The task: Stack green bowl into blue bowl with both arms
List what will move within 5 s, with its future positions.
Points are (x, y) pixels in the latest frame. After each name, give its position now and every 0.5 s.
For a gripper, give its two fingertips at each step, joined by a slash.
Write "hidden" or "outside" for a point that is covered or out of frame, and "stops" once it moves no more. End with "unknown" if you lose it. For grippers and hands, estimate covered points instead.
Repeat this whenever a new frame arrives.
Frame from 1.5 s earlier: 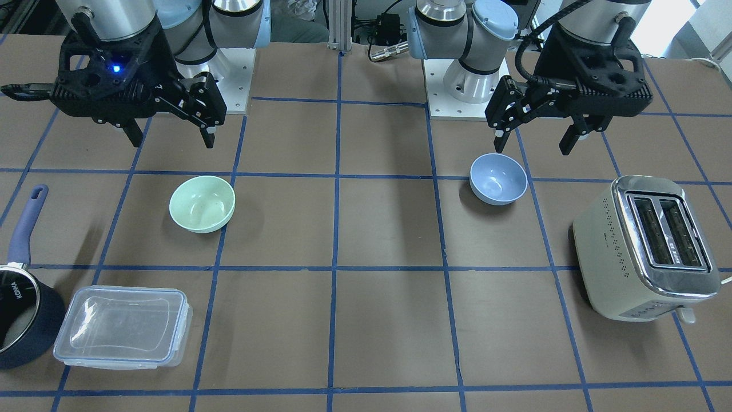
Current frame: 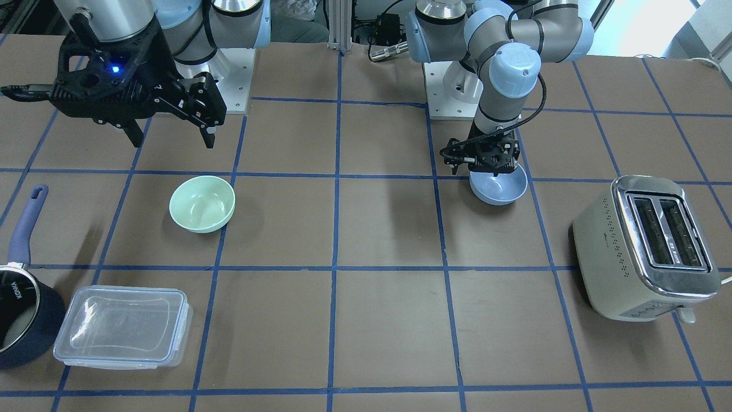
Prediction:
blue bowl: (499, 180) (499, 180) (488, 187) (470, 200) (416, 219) (361, 240) (342, 248) (337, 251) stops
green bowl: (202, 204) (202, 204) (202, 204) (202, 204) (202, 204) (202, 204) (202, 204) (202, 204) (206, 205) (219, 211) (233, 218)
robot's left gripper: (492, 174)/(455, 172) (489, 175)/(456, 174) (474, 180)/(469, 180) (441, 194)/(439, 194) (365, 230)/(363, 230) (316, 244)/(314, 244) (312, 252)/(307, 252) (363, 255)/(319, 251) (455, 213)/(403, 205) (521, 149)/(467, 141) (535, 144)/(479, 137)
robot's right gripper: (209, 144)/(144, 143) (209, 144)/(145, 143) (209, 143)/(145, 142) (209, 144)/(144, 143) (209, 144)/(144, 144) (187, 159)/(127, 159) (153, 180)/(102, 180) (183, 200)/(141, 199) (190, 206)/(163, 205) (179, 211)/(176, 211) (204, 220)/(202, 220)

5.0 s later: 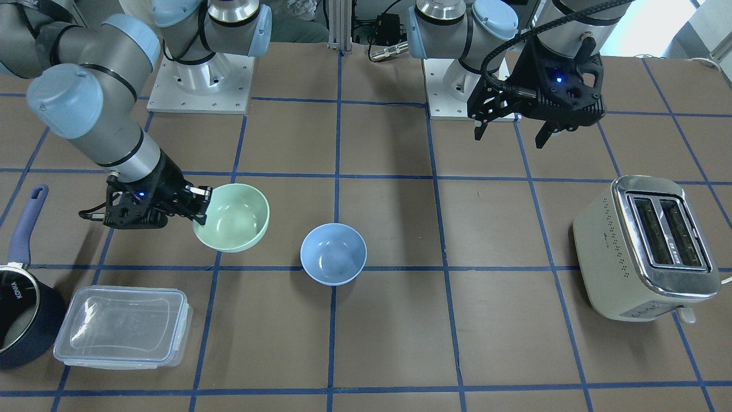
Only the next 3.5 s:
green bowl: (231, 217) (284, 230) (333, 243) (333, 246) stops
robot's right gripper: (202, 219)/(200, 219) (275, 235)/(273, 235) (302, 241)/(300, 241) (310, 243)/(294, 242) (300, 237)/(252, 234) (222, 172)/(163, 174) (194, 113)/(133, 118) (197, 108)/(136, 112)

